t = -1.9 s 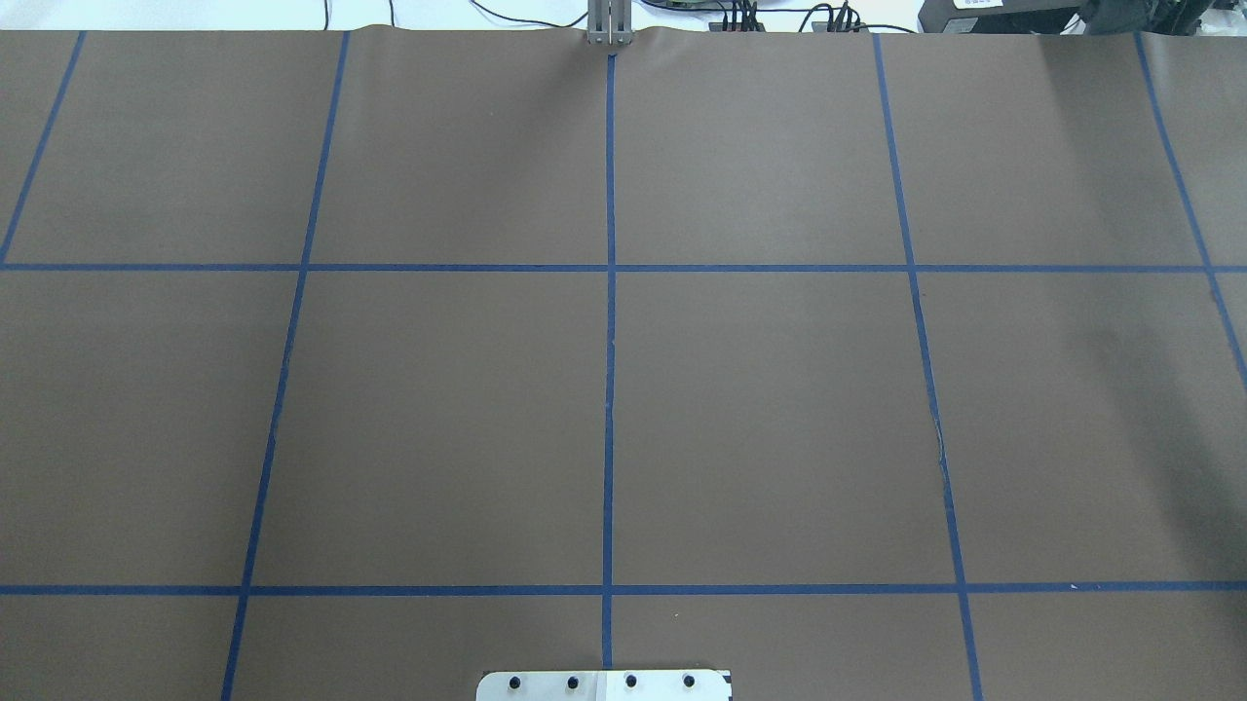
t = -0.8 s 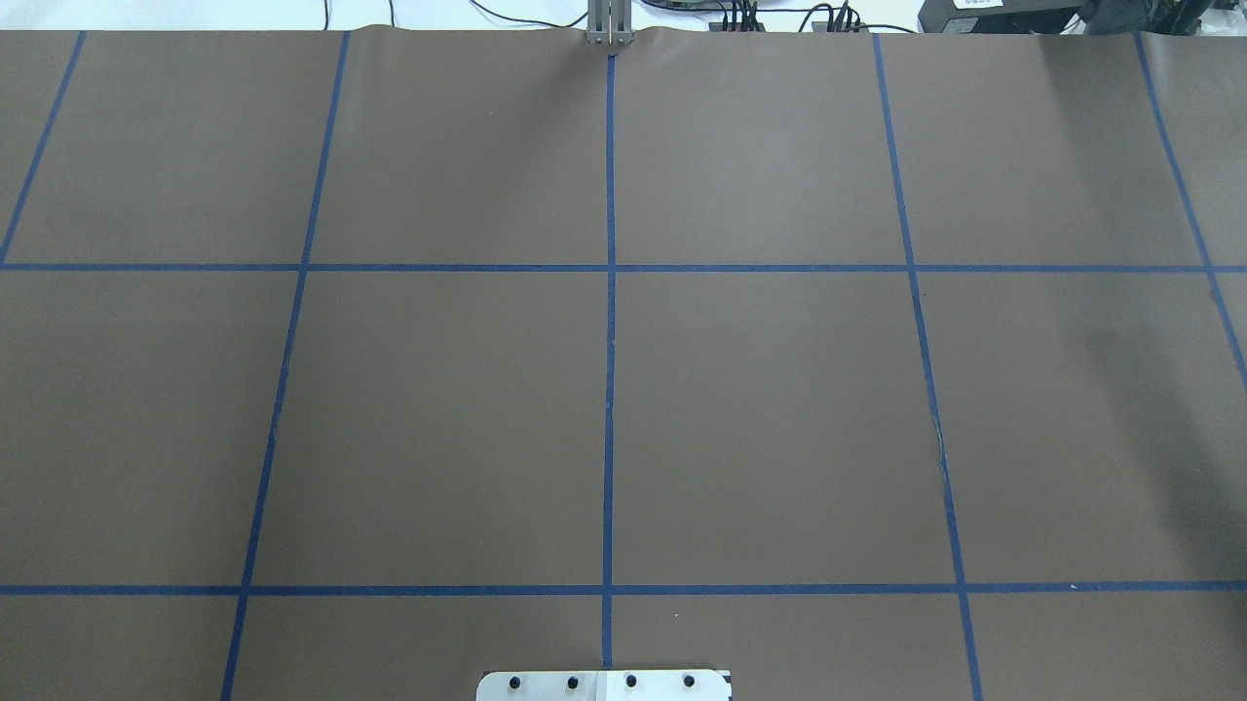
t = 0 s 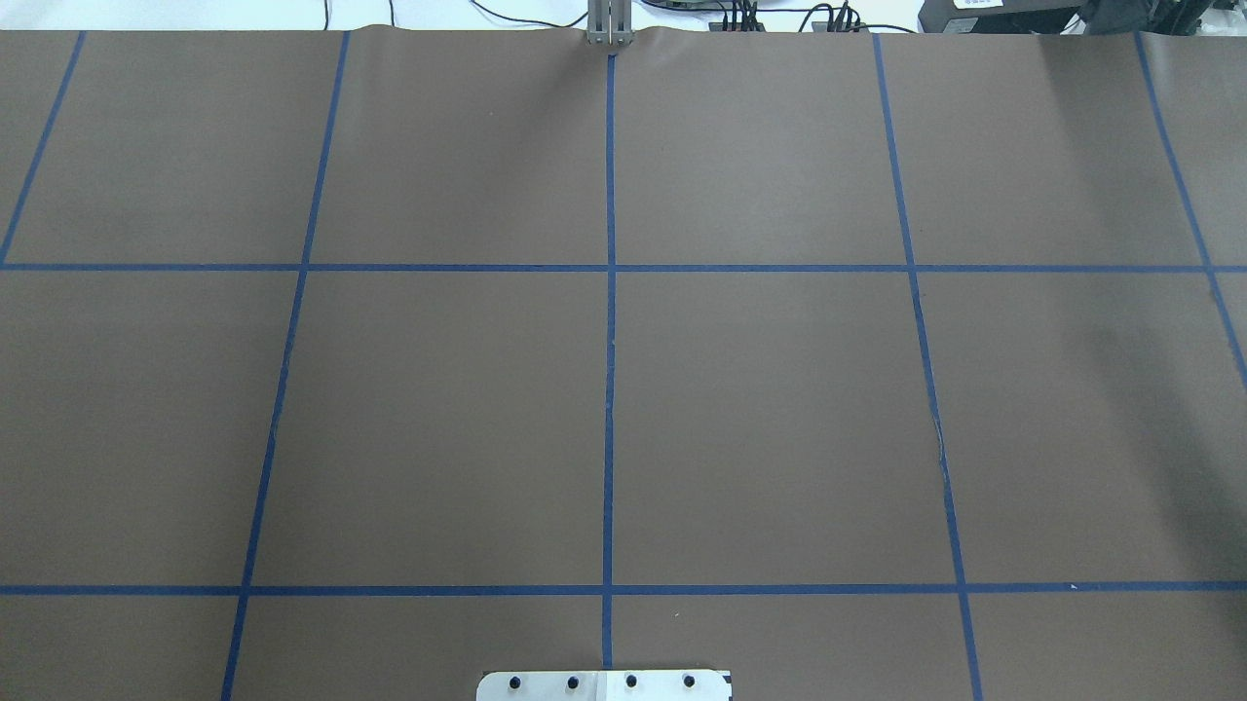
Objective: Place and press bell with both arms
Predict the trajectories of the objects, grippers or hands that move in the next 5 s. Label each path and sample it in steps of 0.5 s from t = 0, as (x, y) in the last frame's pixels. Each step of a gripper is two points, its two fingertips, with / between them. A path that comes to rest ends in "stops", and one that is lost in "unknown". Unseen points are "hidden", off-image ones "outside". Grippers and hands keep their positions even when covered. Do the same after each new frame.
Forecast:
light blue bell: hidden hidden hidden hidden hidden (405, 326) (547, 349) (591, 361) (607, 367) (610, 372) (614, 376)
robot's left gripper: outside outside outside outside (53, 286)/(114, 286) (390, 324)/(451, 320) (552, 351)/(605, 345) (574, 361)/(624, 355) (574, 372)/(623, 367) (581, 375)/(631, 371) (585, 377)/(642, 372)

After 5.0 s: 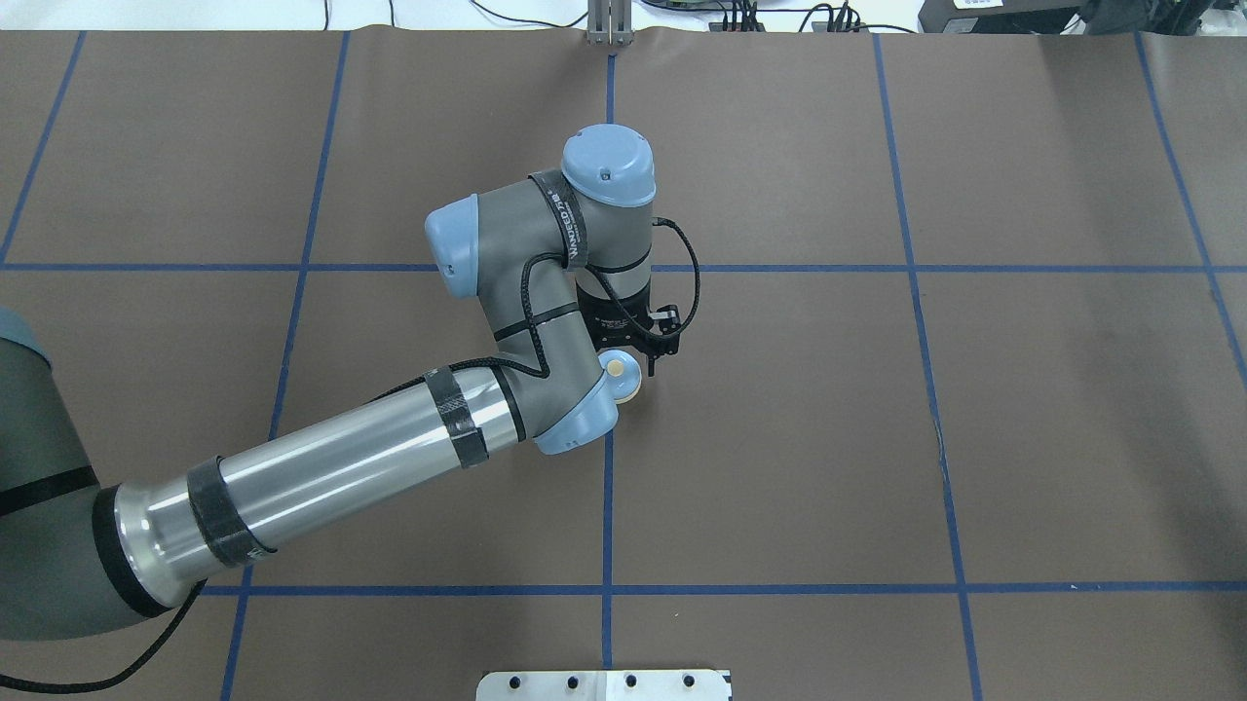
robot's left gripper: (585, 377)/(642, 372) (570, 329)/(641, 321) (473, 308)/(547, 297) (343, 326)/(416, 324) (256, 332)/(331, 333) (230, 335)/(306, 335) (229, 336)/(305, 336) (229, 337)/(305, 337) (230, 338)/(306, 338) (230, 335)/(306, 335) (190, 332)/(266, 336)
robot's right gripper: outside (1201, 300)/outside (932, 279)/(1007, 285) (692, 349)/(764, 362) (624, 371)/(658, 376) (620, 376)/(620, 376) (620, 373)/(620, 373) (617, 373)/(617, 373) (615, 374)/(615, 374) (681, 315)/(681, 315) (923, 293)/(923, 293)

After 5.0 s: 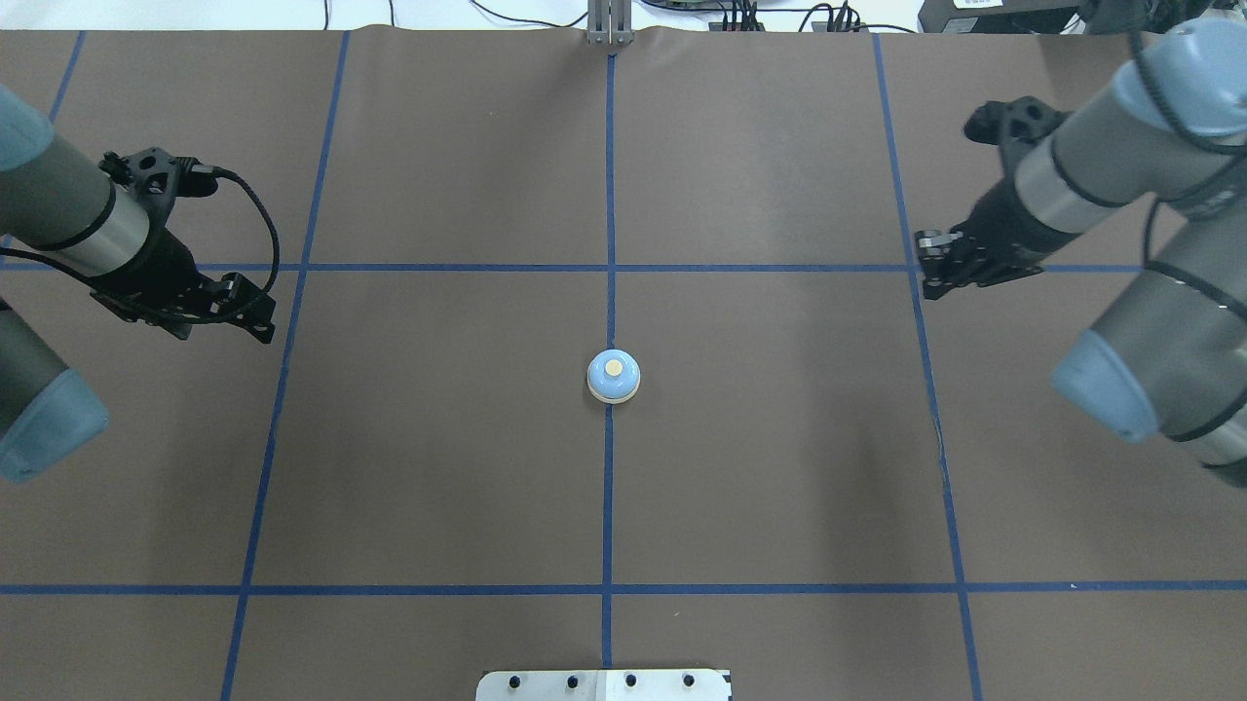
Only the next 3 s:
robot's left gripper: (190, 332)/(266, 336) (10, 332)/(90, 346) outside outside outside outside outside
robot's right gripper: (923, 293)/(923, 293) (1205, 289)/(1205, 289) outside outside outside stops

